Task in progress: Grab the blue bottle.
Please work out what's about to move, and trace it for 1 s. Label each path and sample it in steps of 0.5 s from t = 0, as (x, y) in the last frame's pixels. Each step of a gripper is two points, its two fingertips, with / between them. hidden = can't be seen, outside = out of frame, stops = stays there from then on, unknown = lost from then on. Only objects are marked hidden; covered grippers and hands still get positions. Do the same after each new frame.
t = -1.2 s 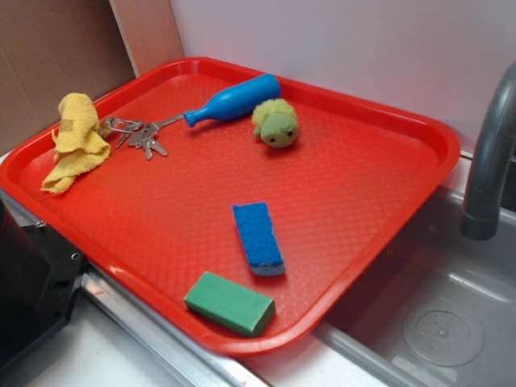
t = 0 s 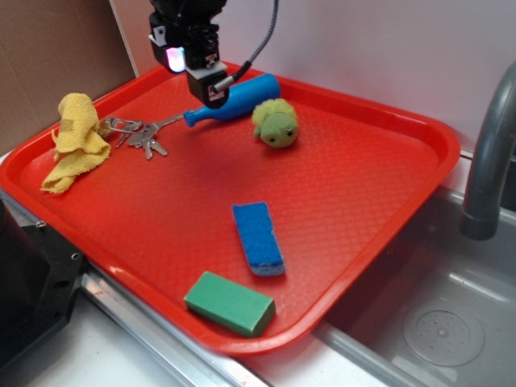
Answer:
green plush turtle: (276, 123) (277, 123) (290, 126)
robot's right gripper: (184, 69)/(215, 94) (223, 75)/(251, 98) (245, 94)/(268, 114)

